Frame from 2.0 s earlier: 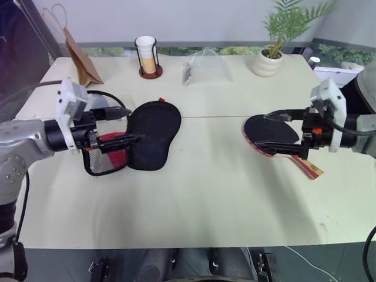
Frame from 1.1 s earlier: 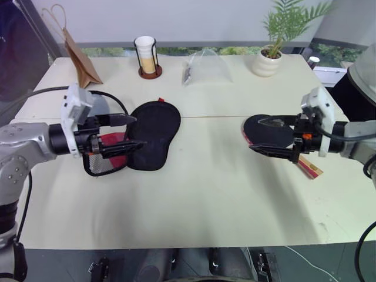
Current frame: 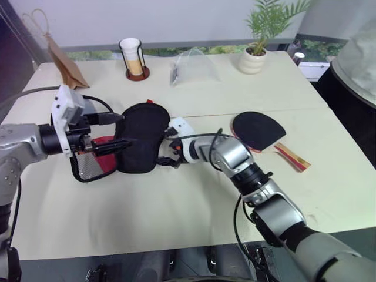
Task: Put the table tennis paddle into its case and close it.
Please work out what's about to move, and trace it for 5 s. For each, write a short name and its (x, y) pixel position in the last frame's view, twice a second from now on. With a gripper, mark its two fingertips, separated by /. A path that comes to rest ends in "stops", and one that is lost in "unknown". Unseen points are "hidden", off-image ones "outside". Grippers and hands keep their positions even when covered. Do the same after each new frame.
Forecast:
black and red paddle case: (112, 137) (103, 143) (108, 143) (147, 168) (177, 166) (182, 167) stops
table tennis paddle: (266, 137) (256, 136) (260, 137) (263, 138) (265, 139) (266, 138) (270, 139) (269, 139) (260, 140) (236, 140) (213, 140)
blue plush zipper charm: (84, 110) (75, 117) (81, 116) (113, 138) (134, 140) (137, 140) stops
left gripper: (125, 117)/(137, 141) (125, 118)/(137, 143) (123, 121)/(136, 146) (130, 124)/(142, 148) (134, 126)/(146, 150) (137, 127)/(150, 152) (141, 127)/(152, 153) (146, 127)/(156, 153) (150, 127)/(159, 153) (152, 127)/(161, 153) (154, 127)/(163, 153)
right gripper: (163, 133)/(155, 160) (143, 140)/(139, 163) (148, 145)/(149, 152) (204, 161)/(202, 166) (229, 155)/(227, 159) (233, 147)/(229, 158) (288, 132)/(271, 151) (298, 152)/(284, 165) (283, 155)/(275, 161) (258, 158)/(252, 164) (232, 162)/(228, 167)

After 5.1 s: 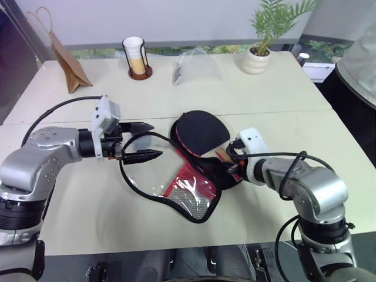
black and red paddle case: (183, 167) (184, 167) (182, 167) (184, 167) (204, 155) (214, 150) (213, 150) (211, 151) (211, 152) (210, 171) (207, 181)
table tennis paddle: (208, 140) (206, 145) (204, 146) (207, 146) (211, 146) (212, 146) (211, 146) (210, 146) (210, 147) (210, 164) (207, 174)
blue plush zipper charm: (139, 139) (139, 139) (136, 140) (139, 139) hidden hidden (144, 139) (144, 138) (145, 138) (150, 139) (149, 140)
left gripper: (154, 127)/(163, 153) (154, 129)/(163, 153) (102, 141)/(110, 165) (136, 167)/(142, 193) (189, 135)/(195, 160) (203, 116)/(210, 139) (192, 108)/(199, 132) (174, 107)/(185, 131) (160, 105)/(173, 129) stops
right gripper: (227, 163)/(224, 167) (224, 156)/(213, 171) (253, 134)/(236, 152) (256, 129)/(241, 149) (272, 127)/(255, 147) (271, 132)/(254, 149) (253, 140)/(240, 153) (241, 151)/(233, 159) (233, 161)/(230, 166) (227, 187)/(226, 192) (220, 198)/(219, 203)

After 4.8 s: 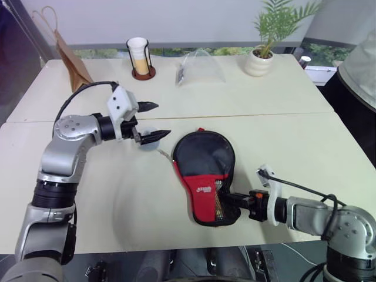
black and red paddle case: (207, 176) (207, 187) (206, 189) stops
table tennis paddle: (207, 169) (207, 180) (206, 182) stops
blue plush zipper charm: (147, 139) (151, 142) (151, 143) (152, 142) (152, 142) (160, 137) (191, 121) (219, 118) (235, 132) (245, 130) (245, 127)
left gripper: (159, 106)/(172, 131) (161, 106)/(173, 132) (151, 113)/(161, 140) (141, 122)/(150, 146) (146, 127)/(155, 150) (161, 128)/(168, 145) (194, 117)/(197, 126) (223, 117)/(224, 122) (244, 130)/(246, 135) (231, 107)/(242, 127) (207, 108)/(213, 131)
right gripper: (220, 195)/(219, 199) (220, 203)/(219, 207) (245, 150)/(234, 166) (210, 147)/(204, 170) (198, 154)/(195, 177) (198, 157)/(195, 179) (198, 158)/(195, 181) (198, 161)/(193, 183) (197, 164)/(192, 187) (200, 161)/(195, 184) (216, 138)/(209, 162)

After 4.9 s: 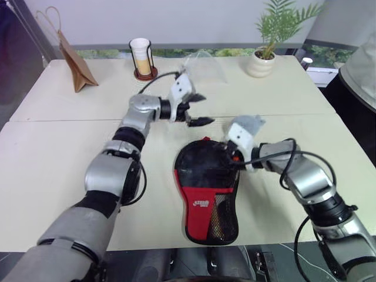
black and red paddle case: (207, 191) (207, 191) (206, 191) (205, 191) (206, 191) (209, 191) (211, 192) (213, 193) (214, 194) (215, 198) (215, 201)
table tennis paddle: (208, 184) (208, 184) (206, 184) (206, 184) (207, 184) (209, 184) (212, 185) (214, 187) (214, 187) (215, 192) (216, 194)
blue plush zipper charm: (246, 127) (245, 127) (242, 126) (241, 126) (247, 136) (258, 154) (266, 178) (269, 202) (269, 213) (269, 224) (261, 224)
left gripper: (206, 98)/(215, 120) (208, 149)/(206, 175) (208, 156)/(206, 183) (209, 159)/(207, 185) (211, 158)/(209, 184) stops
right gripper: (210, 147)/(203, 170) (240, 103)/(233, 131) (245, 110)/(240, 135) (246, 120)/(243, 132) (254, 134)/(251, 139) (267, 153)/(265, 158) (276, 179)/(275, 184) (280, 202)/(279, 207) (279, 212)/(278, 217) (280, 222)/(277, 227) (270, 219)/(268, 224)

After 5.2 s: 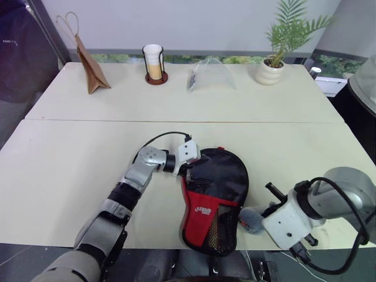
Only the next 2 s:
blue plush zipper charm: (254, 220) (265, 237) (277, 253) (273, 228) (273, 221)
left gripper: (210, 158)/(210, 183) (212, 159)/(213, 184) (214, 161)/(217, 187) (209, 156)/(211, 180) (194, 136)/(198, 159)
right gripper: (264, 214)/(261, 219) (273, 232)/(270, 237) (284, 248)/(282, 253) (264, 204)/(282, 238) (269, 142)/(280, 177)

